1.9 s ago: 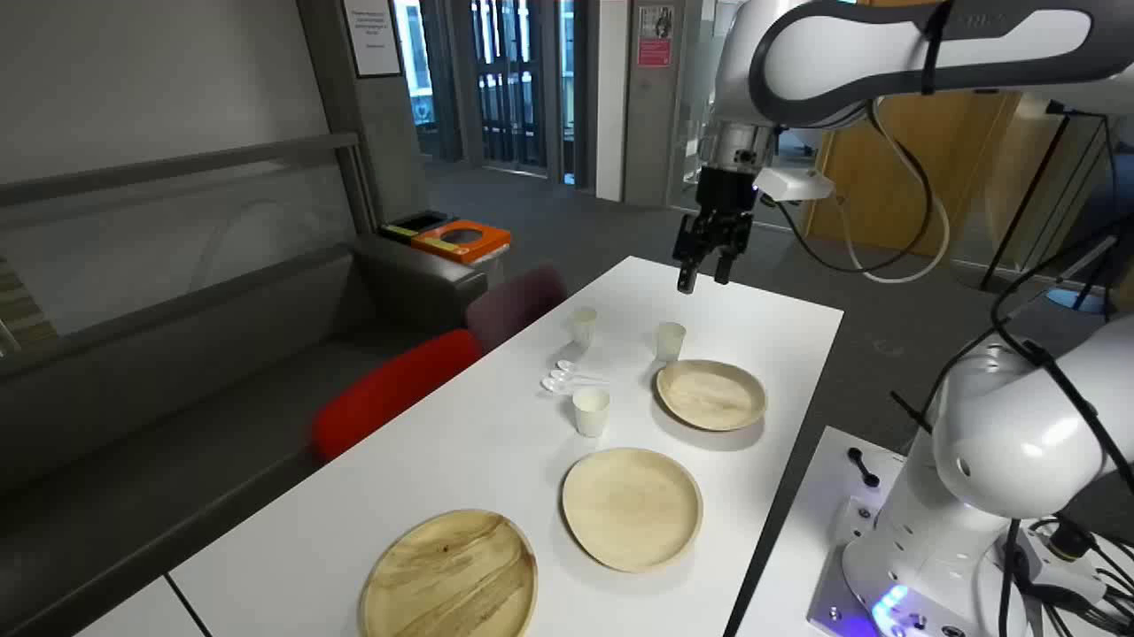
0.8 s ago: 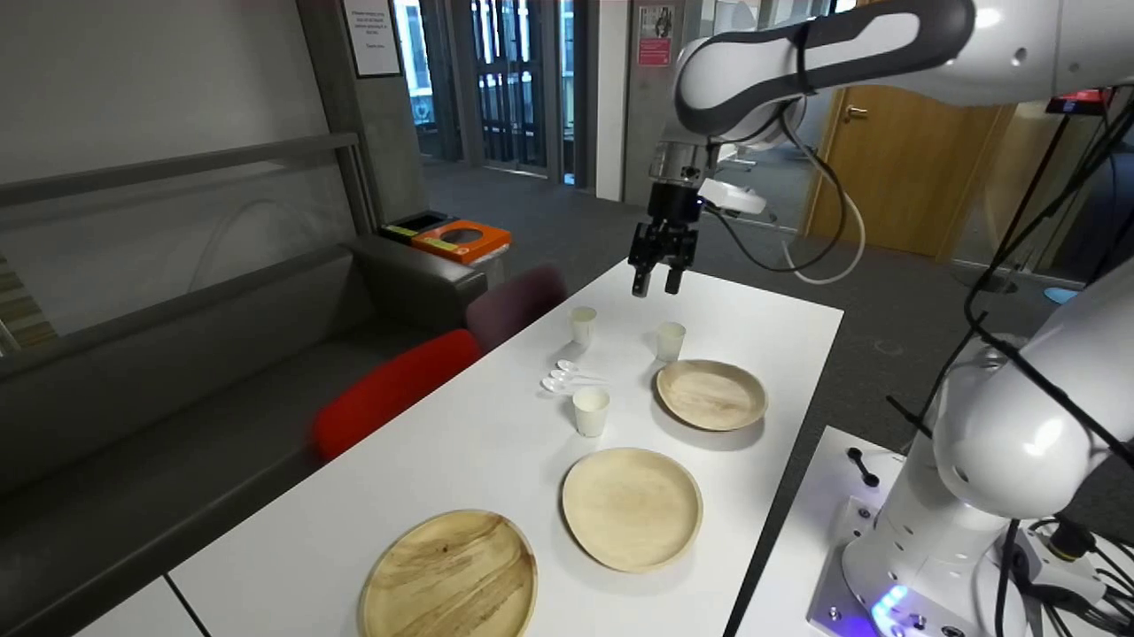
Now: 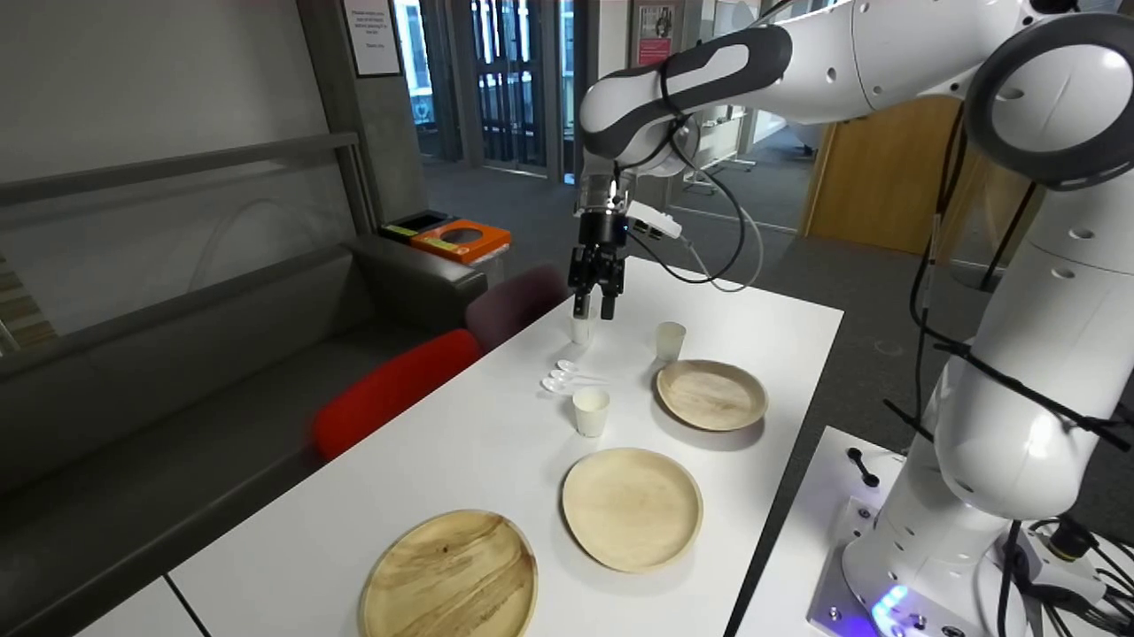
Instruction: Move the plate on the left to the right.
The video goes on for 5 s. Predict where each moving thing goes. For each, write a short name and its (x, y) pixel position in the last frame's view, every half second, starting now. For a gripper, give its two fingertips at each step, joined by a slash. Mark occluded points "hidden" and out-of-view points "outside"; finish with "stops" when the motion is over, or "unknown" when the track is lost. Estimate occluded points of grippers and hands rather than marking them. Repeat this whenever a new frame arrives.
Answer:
dark-grained wooden plate: (450, 582) (450, 582) (450, 582) (450, 582) (450, 582) (450, 582) (450, 582) (447, 579) (443, 547) (470, 483) (487, 446)
gripper: (606, 320)/(582, 320) (603, 324)/(581, 328) (566, 406)/(543, 422) (537, 475)/(514, 495) (518, 487)/(494, 510) (521, 509)/(496, 536) (512, 523)/(500, 536) (500, 520)/(498, 523) (488, 481)/(486, 483) (517, 429)/(515, 430) (538, 404)/(535, 404)

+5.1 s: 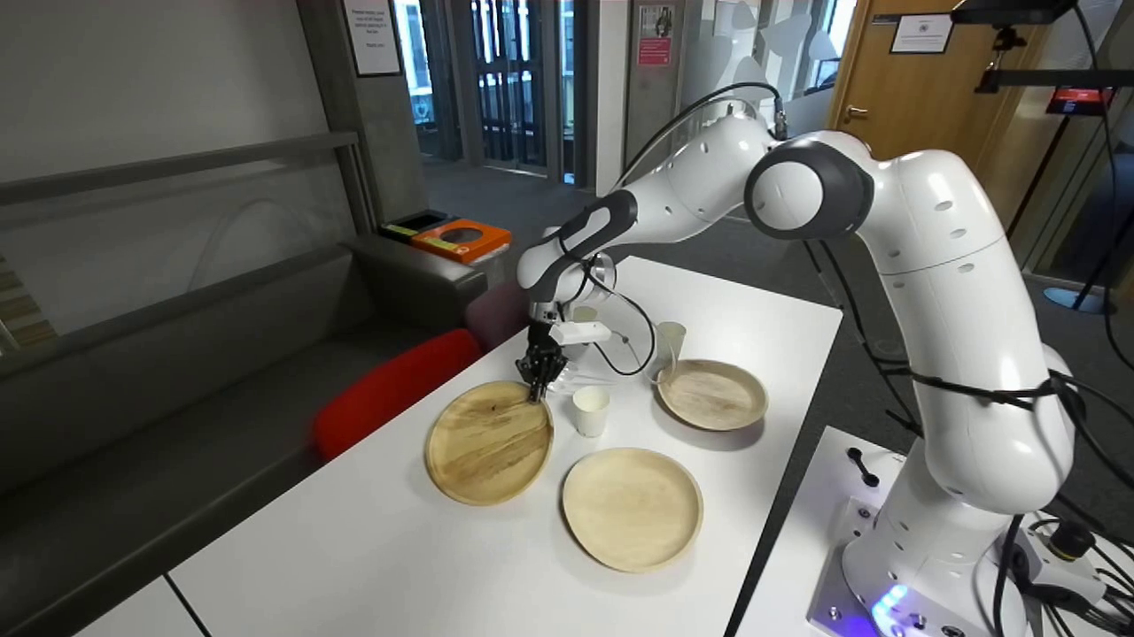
gripper: (539, 402)/(536, 403) (541, 399)/(538, 400) (538, 408)/(535, 409) (535, 415)/(532, 415) (537, 405)/(534, 405) (538, 400)/(536, 400) (537, 395)/(534, 395) (543, 396)/(534, 398) (553, 391)/(525, 397) (566, 386)/(533, 396) (587, 382)/(555, 398)

